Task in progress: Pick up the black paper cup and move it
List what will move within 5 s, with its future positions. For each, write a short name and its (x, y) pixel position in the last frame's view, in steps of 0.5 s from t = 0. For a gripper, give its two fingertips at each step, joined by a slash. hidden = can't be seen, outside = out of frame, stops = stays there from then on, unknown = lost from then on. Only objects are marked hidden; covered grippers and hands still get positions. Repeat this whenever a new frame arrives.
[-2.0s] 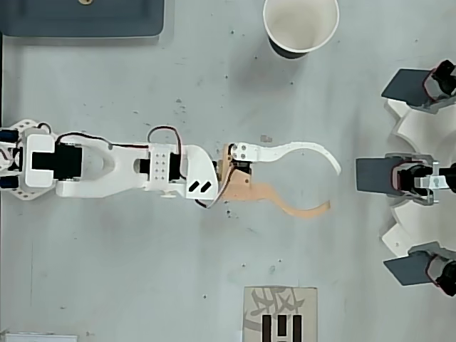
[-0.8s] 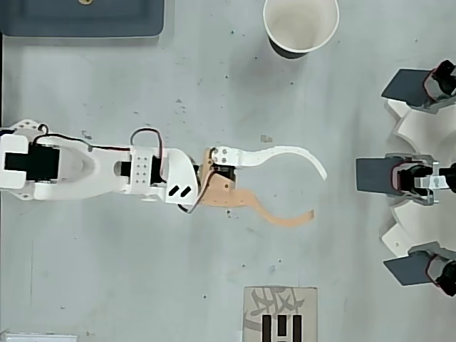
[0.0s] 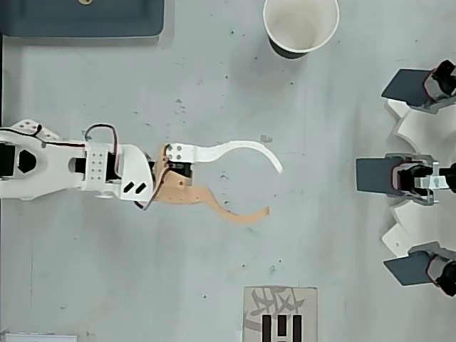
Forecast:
gripper: (250, 183)/(250, 174) (225, 167)/(225, 149) (218, 137)/(211, 93) (213, 110)/(198, 57) (240, 85)/(221, 31) (270, 74)/(251, 21) (287, 59)/(267, 8) (304, 47)/outside (308, 35)/outside (308, 29)/outside (309, 28)/(297, 1)

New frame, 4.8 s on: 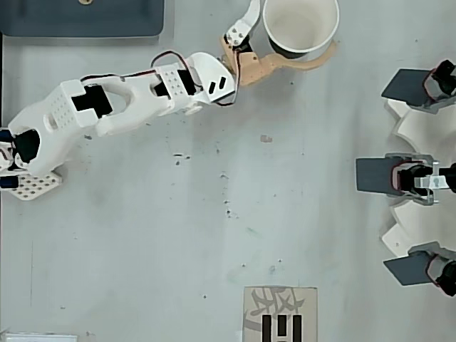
black paper cup with white interior: (301, 23) (303, 24) (305, 28) (301, 30) (290, 54) (273, 79) (256, 104) (245, 128) (256, 151) (279, 169) (301, 175)
gripper: (309, 28)/outside (309, 29)/(300, 9) (308, 30)/(304, 20) (305, 33)/(301, 24) (294, 60)/(291, 51) (274, 89)/(271, 79) (261, 112)/(259, 102) (248, 137)/(247, 127) (256, 165)/(256, 156) (283, 172)/(284, 163) (304, 178)/(305, 169)

